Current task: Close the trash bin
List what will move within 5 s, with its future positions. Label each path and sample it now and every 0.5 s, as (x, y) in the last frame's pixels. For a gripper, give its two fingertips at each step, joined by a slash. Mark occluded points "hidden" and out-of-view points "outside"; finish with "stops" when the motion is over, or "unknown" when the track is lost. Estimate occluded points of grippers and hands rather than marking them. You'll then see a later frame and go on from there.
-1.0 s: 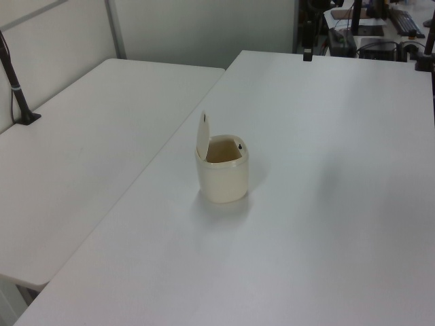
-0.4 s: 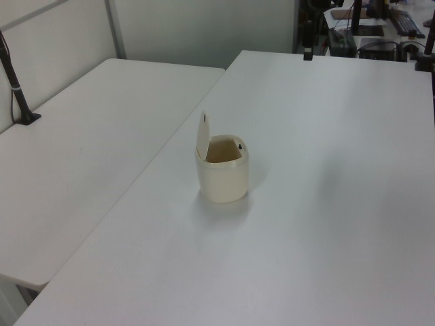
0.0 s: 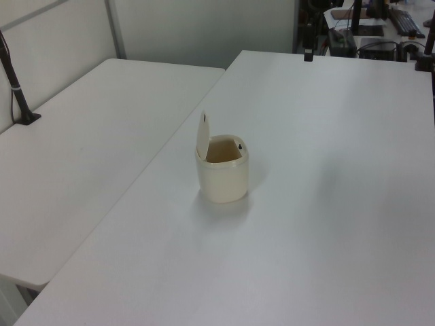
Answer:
cream trash bin lid: (203, 137) (203, 137) (203, 137) (203, 137) (203, 137) (204, 137) (212, 140) (218, 145) (222, 149) stops
gripper: (313, 50)/(309, 61) (309, 62)/(308, 63) (262, 71)/(261, 72) (220, 83)/(220, 83) (194, 99)/(194, 99) (193, 108)/(193, 108) (215, 126)/(215, 127) (225, 133)/(225, 134) (230, 146)/(230, 147) (238, 139)/(238, 139) (277, 90)/(277, 91)

